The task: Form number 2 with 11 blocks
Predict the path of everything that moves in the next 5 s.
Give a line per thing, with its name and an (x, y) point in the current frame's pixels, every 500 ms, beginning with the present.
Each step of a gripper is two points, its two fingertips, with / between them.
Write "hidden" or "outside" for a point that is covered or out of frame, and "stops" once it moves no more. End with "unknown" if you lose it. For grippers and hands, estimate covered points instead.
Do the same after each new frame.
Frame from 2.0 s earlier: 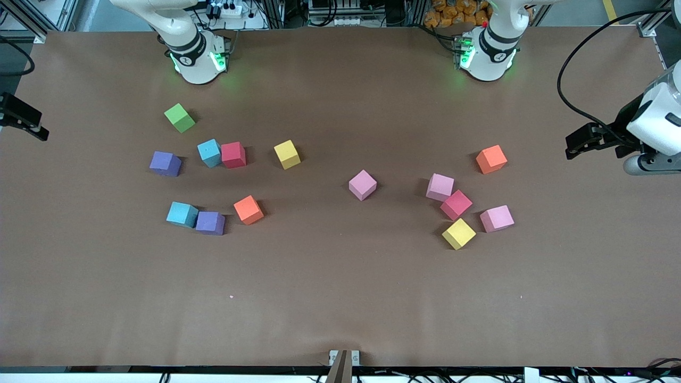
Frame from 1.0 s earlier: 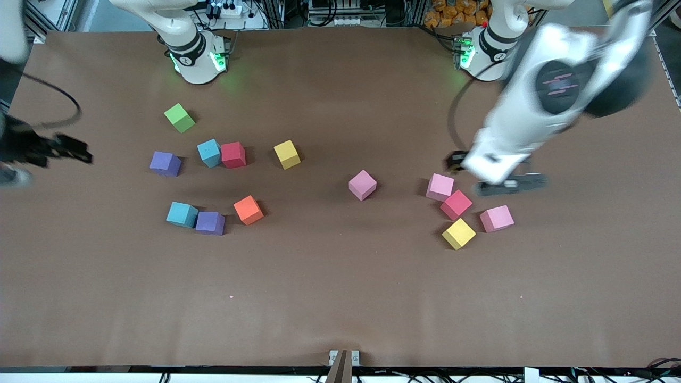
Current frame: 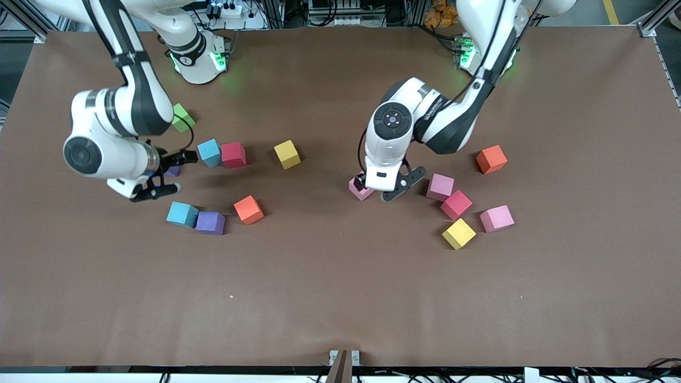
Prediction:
pink block: (363, 185) (363, 185) (363, 185) (363, 185) hidden hidden hidden (343, 119) hidden hidden hidden
robot's left gripper: (365, 186)/(389, 169) (362, 185)/(383, 166) (359, 188)/(379, 170) (355, 187)/(375, 169) (353, 190)/(373, 172) (354, 192)/(370, 179) (339, 167)/(355, 161) (332, 120)/(348, 117) (332, 113)/(348, 112) (325, 111)/(341, 111) (324, 119)/(347, 118)
robot's right gripper: (165, 167)/(194, 160) (169, 150)/(196, 139) (191, 151)/(216, 138) (188, 157)/(211, 144) (189, 156)/(211, 143) (186, 151)/(209, 138) (193, 155)/(215, 142) (196, 160)/(218, 146) (197, 162)/(219, 149) (201, 159)/(214, 151) (208, 155)/(221, 146)

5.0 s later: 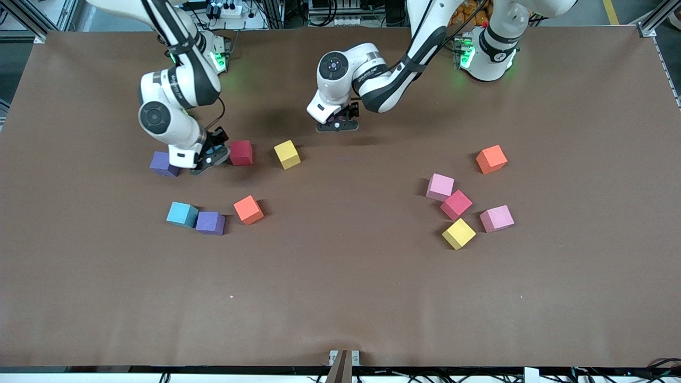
teal block: (216, 154) (227, 148) hidden (278, 126) (303, 117) (311, 115) (316, 116) stops
pink block: (439, 187) (439, 187) (439, 187) (439, 187) (439, 187) (439, 187) (439, 187) hidden hidden hidden (395, 156)
robot's left gripper: (323, 120)/(347, 118) (344, 124)/(372, 118) (396, 163)/(427, 166) (420, 176)/(449, 182) (433, 178)/(462, 184) (434, 178)/(462, 184) (430, 181)/(458, 186) (429, 183)/(455, 188) (430, 183)/(447, 188) (409, 167)/(423, 176) (390, 146)/(401, 158)
robot's right gripper: (209, 155)/(223, 146) (217, 155)/(228, 143) (233, 154)/(241, 140) (273, 134)/(276, 119) (303, 125)/(304, 110) (313, 124)/(314, 110) (315, 125)/(316, 111) (316, 126)/(317, 112) (320, 126)/(320, 109) (320, 125)/(321, 103) (303, 126)/(308, 103)

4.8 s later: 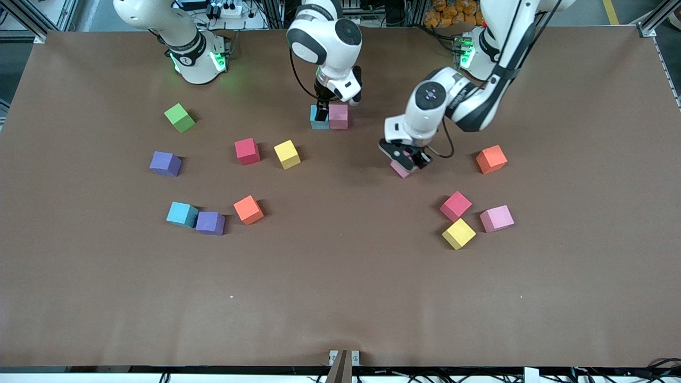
pink block: (403, 164) (386, 147) (375, 136) (369, 127) (362, 118) stops
red block: (248, 151) (248, 151) (248, 151) (248, 151) (248, 151) (248, 151) (249, 152) (249, 152) (250, 152) (252, 152) (283, 150)
robot's left gripper: (400, 155)/(413, 166) (383, 138)/(392, 150) (375, 119)/(382, 132) (364, 111)/(369, 124) (361, 110)/(365, 123) (358, 107)/(361, 121) (356, 107)/(358, 120) (354, 106)/(357, 123) (352, 103)/(360, 125) (396, 141)/(417, 163) (475, 184)/(507, 198)
robot's right gripper: (317, 120)/(319, 97) (266, 147)/(277, 122) (230, 159)/(248, 137) (225, 155)/(246, 137) (222, 154)/(247, 143) (228, 155)/(253, 145) (229, 155)/(254, 147) (234, 154)/(258, 148) (236, 153)/(258, 148) (242, 151)/(257, 147) (260, 144)/(275, 140)

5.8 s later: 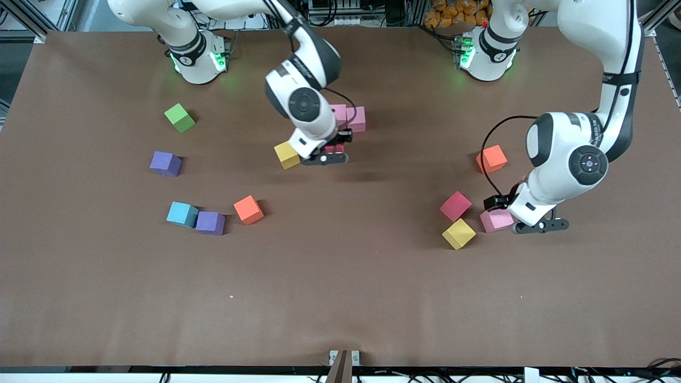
red block: (333, 146) (349, 141) (358, 136) (360, 134) (360, 132) (359, 130) (358, 130) (358, 130) (358, 130) (358, 130) hidden
robot's left gripper: (489, 209)/(519, 207) (472, 212)/(502, 209) (457, 213)/(483, 202) (452, 218)/(474, 202) (445, 218)/(466, 201) (442, 215)/(461, 199) (435, 210)/(450, 201) (428, 195)/(445, 188) (399, 176)/(417, 171) (373, 159)/(391, 157) (358, 157)/(375, 155)
robot's right gripper: (324, 144)/(341, 143) (342, 142)/(357, 141) (349, 140)/(364, 138) (351, 137)/(366, 135) (350, 134)/(365, 133) (350, 131)/(365, 130) (345, 128)/(366, 127) (342, 129)/(369, 127) (310, 143)/(338, 140) (279, 161)/(305, 151) (273, 160)/(297, 150)

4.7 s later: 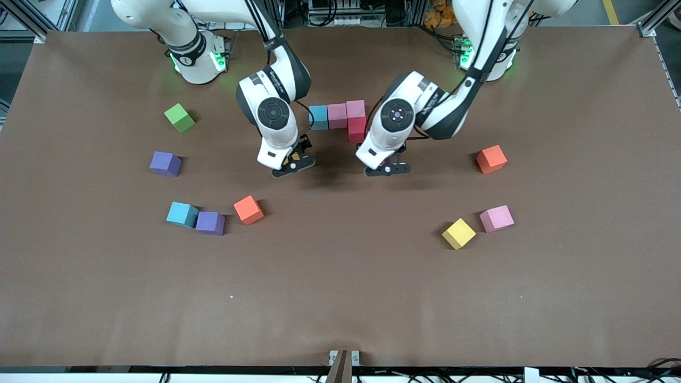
yellow block: hidden hidden (278, 162) (272, 165) (267, 168) (267, 168) (275, 166) (292, 163) (310, 159) (325, 157) (331, 152)
robot's left gripper: (368, 156)/(386, 154) (355, 157)/(372, 155) (350, 152)/(367, 148) (350, 147)/(366, 144) (350, 146)/(366, 143) (350, 145)/(366, 143) (344, 143)/(371, 141) (364, 149)/(394, 144) (407, 179)/(437, 174) (451, 210)/(481, 200) (464, 237)/(491, 223)
robot's right gripper: (276, 161)/(301, 151) (272, 159)/(297, 149) (277, 158)/(292, 152) (261, 167)/(273, 158) (254, 172)/(265, 161) (254, 172)/(265, 161) (254, 172)/(265, 161) (261, 173)/(271, 161) (299, 165)/(303, 151) (323, 165)/(323, 151) (329, 161)/(329, 148)

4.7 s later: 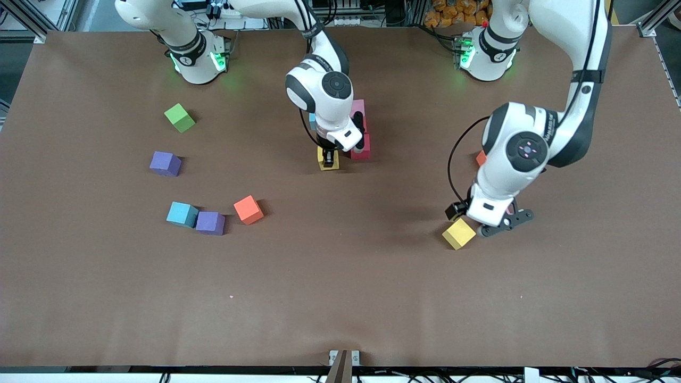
yellow block: (329, 157) (332, 150) (336, 145) (338, 145) (340, 145) (340, 146) hidden hidden (340, 146) hidden (340, 146)
yellow block: (459, 234) (459, 234) (459, 234) (459, 234) (459, 234) (458, 233) (449, 232) (400, 207) (351, 182) (322, 168) (304, 156)
robot's left gripper: (454, 218)/(483, 206) (464, 244)/(489, 228) (456, 251)/(478, 232) (455, 249)/(476, 230) (455, 245)/(476, 226) (453, 240)/(467, 227) (446, 242)/(457, 230) (394, 227)/(402, 211) (347, 193)/(351, 176) (324, 178)/(325, 161) (304, 165)/(303, 148)
robot's right gripper: (326, 165)/(326, 151) (329, 157)/(329, 144) (334, 152)/(334, 138) (337, 152)/(337, 138) (338, 153)/(338, 138) (337, 155)/(338, 131) (313, 167)/(319, 140) (239, 209)/(256, 183) (176, 235)/(202, 216) (184, 234)/(213, 224) (189, 230)/(217, 227)

